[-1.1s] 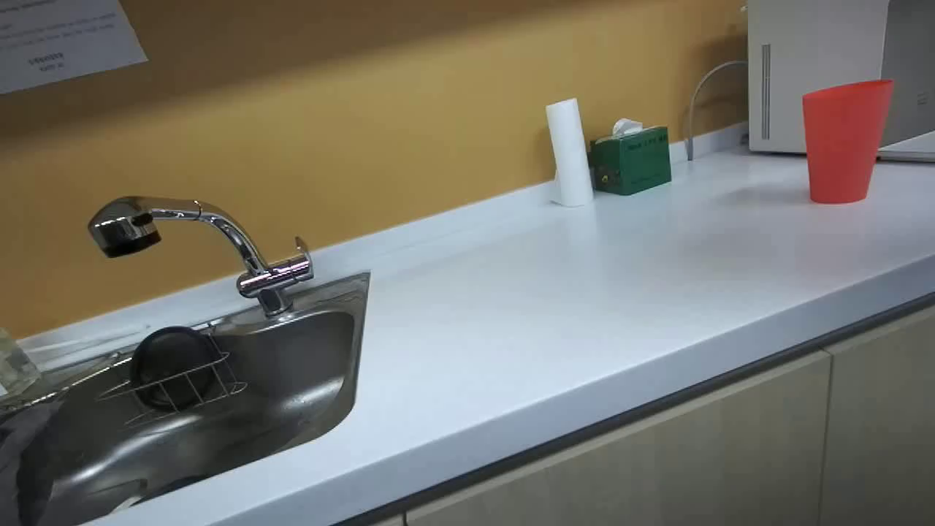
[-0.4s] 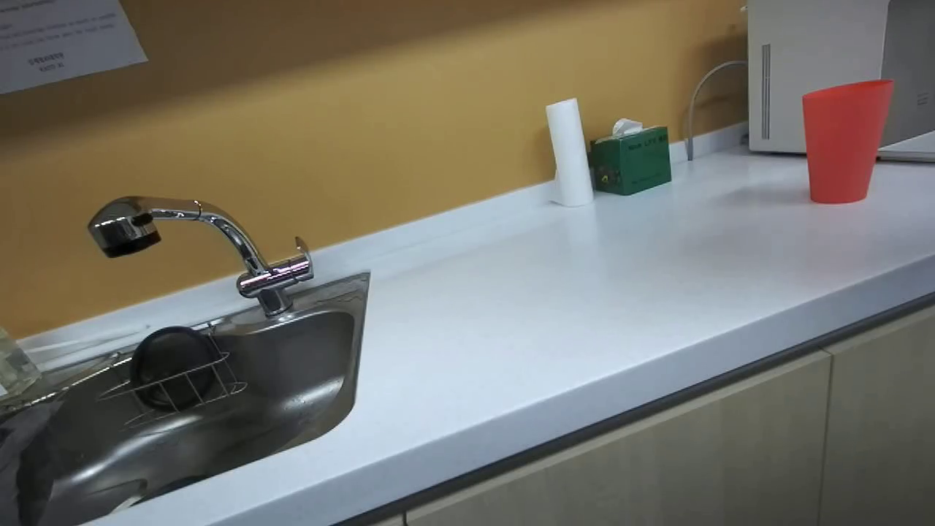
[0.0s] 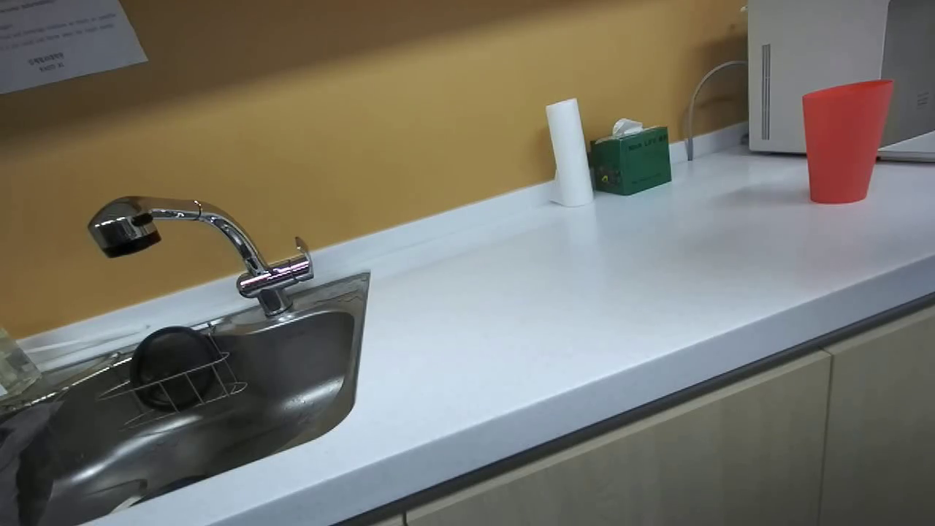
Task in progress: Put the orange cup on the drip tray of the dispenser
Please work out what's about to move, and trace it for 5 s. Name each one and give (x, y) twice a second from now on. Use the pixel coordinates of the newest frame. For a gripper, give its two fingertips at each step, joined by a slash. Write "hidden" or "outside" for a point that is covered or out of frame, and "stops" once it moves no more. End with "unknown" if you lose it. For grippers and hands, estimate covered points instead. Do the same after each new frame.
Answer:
black two-finger gripper: outside outside outside (932, 96)/(934, 81) (884, 112)/(934, 97) (843, 122)/(934, 108) (826, 113)/(931, 99) (811, 99)/(915, 82) (797, 120)/(895, 101) (805, 125)/(903, 104) (814, 134)/(913, 116)

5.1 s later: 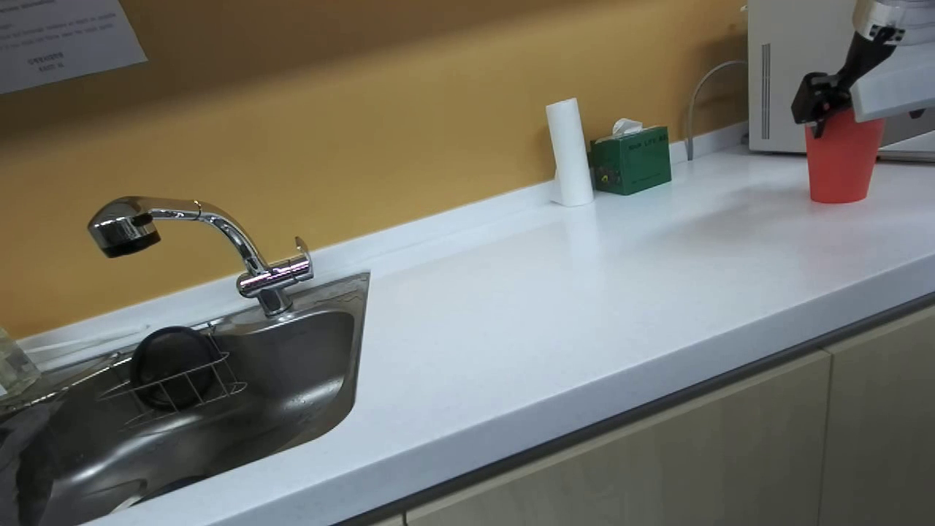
orange plastic cup: (844, 140) (837, 139) (833, 137) (869, 103) (899, 77) (903, 79) hidden hidden hidden hidden (934, 89)
black two-finger gripper: (817, 137)/(915, 120) (806, 140)/(893, 124) (800, 139)/(873, 125) (836, 102)/(897, 91) (865, 77)/(926, 66) (876, 78)/(930, 68) (894, 75)/(932, 66) (912, 73)/(934, 64) (920, 75)/(934, 66) stops

